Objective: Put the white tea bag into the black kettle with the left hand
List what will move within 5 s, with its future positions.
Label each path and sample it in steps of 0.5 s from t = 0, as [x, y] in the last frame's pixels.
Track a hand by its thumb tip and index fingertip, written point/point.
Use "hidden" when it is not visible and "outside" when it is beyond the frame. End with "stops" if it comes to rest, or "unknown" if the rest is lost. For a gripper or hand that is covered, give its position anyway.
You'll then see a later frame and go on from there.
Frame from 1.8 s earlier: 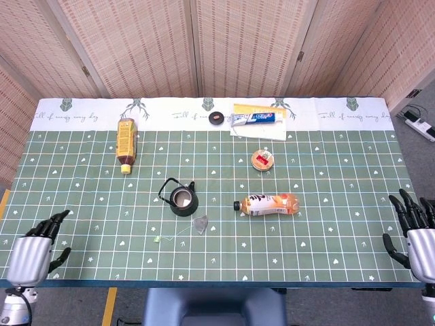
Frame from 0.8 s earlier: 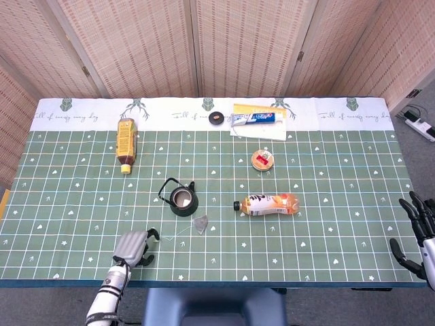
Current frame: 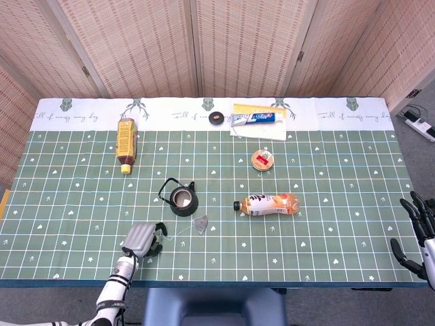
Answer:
white tea bag: [200, 224] [200, 224] [200, 224] [198, 225] [196, 225] [191, 225] hidden [179, 190] [180, 184] [182, 180] [182, 183]
left robot hand: [161, 247]/[166, 235] [159, 243]/[164, 235] [157, 241]/[161, 235] [153, 237]/[157, 234] [152, 230]/[156, 228] [156, 213]/[161, 211] [161, 190]/[165, 188] [160, 174]/[165, 172] [161, 176]/[165, 175] [164, 181]/[168, 179] [166, 184]/[169, 182]

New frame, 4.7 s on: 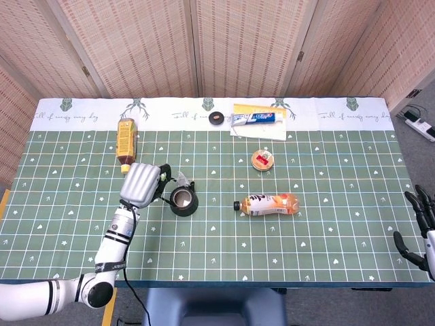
white tea bag: [182, 180] [182, 186] [179, 196] [179, 198] [179, 198] [179, 198] [179, 198] [180, 199] stops
left robot hand: [166, 181]/[169, 179] [165, 186]/[169, 184] [160, 193]/[164, 191] [163, 211]/[167, 210] [170, 225]/[175, 198] [169, 230]/[174, 191] [179, 231]/[177, 195] [181, 232]/[181, 197] [178, 233]/[180, 198] [175, 230]/[178, 195] [156, 220]/[159, 181]
right robot hand: [396, 232]/[406, 193] [394, 233]/[403, 193] [391, 234]/[400, 195] [389, 236]/[397, 197] [393, 237]/[402, 197] [391, 236]/[401, 196] [389, 236]/[397, 196] [390, 235]/[398, 195] [391, 234]/[399, 194] [390, 232]/[398, 193] [387, 233]/[394, 194]

